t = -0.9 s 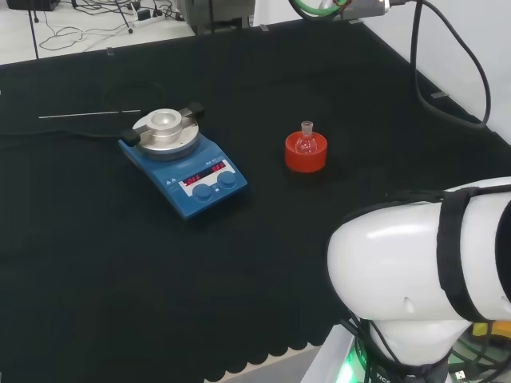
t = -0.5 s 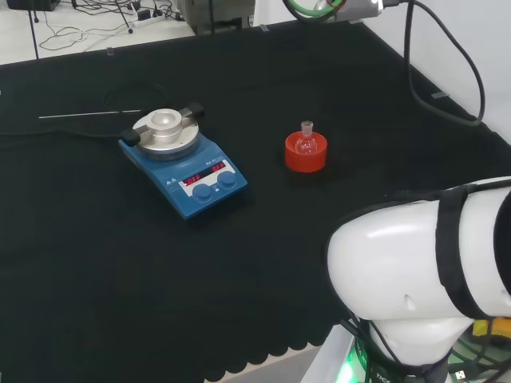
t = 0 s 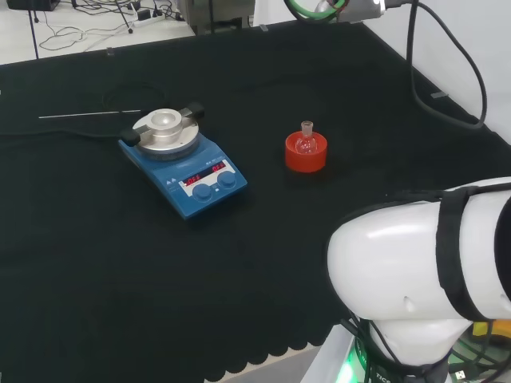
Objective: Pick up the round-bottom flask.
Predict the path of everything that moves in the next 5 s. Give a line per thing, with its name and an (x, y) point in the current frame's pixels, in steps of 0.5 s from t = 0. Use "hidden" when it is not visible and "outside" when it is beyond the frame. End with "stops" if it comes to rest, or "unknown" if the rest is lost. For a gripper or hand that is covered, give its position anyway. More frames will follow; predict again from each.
robot's hand: outside outside (300, 28) (307, 71) (302, 102) (303, 115) (307, 122) (310, 126) (308, 128) stops

